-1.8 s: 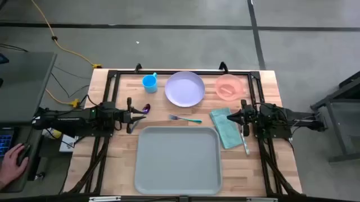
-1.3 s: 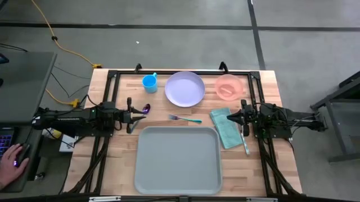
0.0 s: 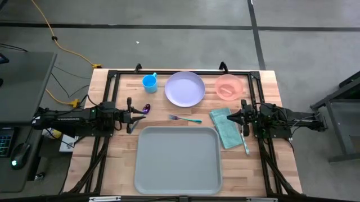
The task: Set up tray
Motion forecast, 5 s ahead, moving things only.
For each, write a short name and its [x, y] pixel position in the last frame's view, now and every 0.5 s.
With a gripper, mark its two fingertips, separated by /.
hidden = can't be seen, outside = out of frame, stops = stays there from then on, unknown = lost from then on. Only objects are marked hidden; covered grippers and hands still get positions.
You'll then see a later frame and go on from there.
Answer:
robot's left gripper: [146, 114]/[146, 118] [146, 114]/[146, 118] [146, 114]/[146, 117] [146, 113]/[146, 117] [146, 113]/[146, 117] [144, 103]/[145, 107] [136, 75]/[139, 78] [143, 75]/[145, 77] [145, 73]/[146, 75] [146, 71]/[150, 77] [146, 76]/[150, 83]
robot's right gripper: [227, 118]/[227, 118] [227, 118]/[227, 118] [227, 118]/[227, 118] [227, 117]/[227, 117] [227, 115]/[227, 115] [227, 109]/[227, 109] [227, 110]/[227, 110] [227, 112]/[227, 112] [227, 114]/[227, 114] stops

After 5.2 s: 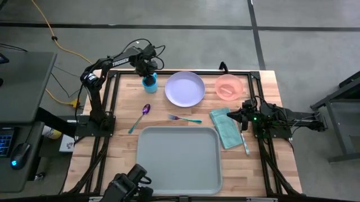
blue cup: [150, 84] [150, 84] [150, 86] [160, 79] [174, 93] [189, 112] [197, 127] [201, 134] [205, 131] [209, 134] [207, 137]
robot's left gripper: [146, 77]/[150, 84] [147, 79]/[149, 81] [148, 81]/[148, 81] [156, 71]/[156, 71] [174, 82]/[173, 82] [191, 103]/[191, 103] [197, 121]/[197, 121] [201, 123]/[201, 123] [204, 123]/[204, 123] [207, 126]/[207, 126] [206, 131]/[206, 131]

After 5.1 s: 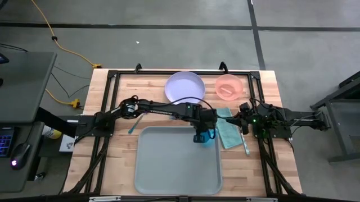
robot's left gripper: [206, 130]/[206, 131] [206, 130]/[206, 132] [208, 132]/[207, 133] [209, 129]/[208, 134] [209, 127]/[208, 134] [209, 112]/[208, 120] [188, 80]/[189, 87] [182, 70]/[183, 77] [176, 62]/[177, 70] [167, 52]/[168, 59] [161, 59]/[160, 66]
robot's right gripper: [226, 121]/[226, 121] [226, 121]/[226, 121] [226, 121]/[226, 121] [226, 121]/[226, 121] [226, 121]/[226, 121] [226, 121]/[226, 121] [226, 122]/[226, 121] [226, 117]/[226, 117] [242, 91]/[242, 91] [223, 87]/[224, 84] [201, 90]/[202, 86]

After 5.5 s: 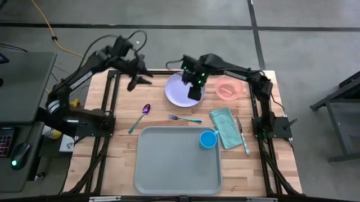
lavender plate: [184, 89] [184, 89] [184, 89] [184, 89] [184, 89] [184, 89] [185, 89] [185, 89] [186, 89] [186, 84] [187, 80]
robot's left gripper: [153, 77]/[151, 84] [144, 86]/[143, 93] [140, 87]/[139, 95] [139, 90]/[138, 98] stops
robot's right gripper: [192, 94]/[193, 90] [183, 104]/[184, 97] [176, 104]/[178, 97] [175, 108]/[177, 101] [178, 108]/[179, 100] [177, 108]/[179, 101] [177, 108]/[179, 103] [177, 107]/[178, 105] [178, 107]/[178, 107] [178, 102]/[178, 102] [179, 92]/[179, 92]

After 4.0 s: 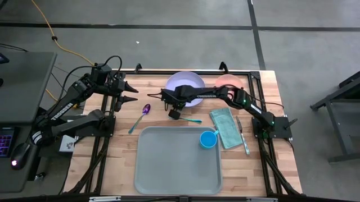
lavender plate: [186, 89] [186, 84] [187, 80] [181, 95] [175, 109] [188, 157] [195, 167] [193, 163] stops
robot's right gripper: [178, 107]/[178, 107] [178, 102]/[178, 102] [179, 92]/[179, 92] [182, 94]/[182, 94] [183, 126]/[183, 126] [201, 175]/[201, 175] [199, 188]/[199, 188] [188, 181]/[188, 181] [184, 176]/[184, 176] [185, 181]/[185, 181] [183, 180]/[183, 179]

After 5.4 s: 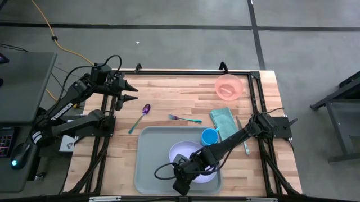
robot's right gripper: [181, 181]/[182, 180] [179, 179]/[181, 176] [188, 158]/[188, 158] [194, 175]/[194, 175] [202, 178]/[202, 178] [208, 182]/[208, 182] [206, 178]/[206, 178] [191, 164]/[191, 164] [204, 112]/[204, 112] [228, 86]/[228, 86] [220, 96]/[220, 96]

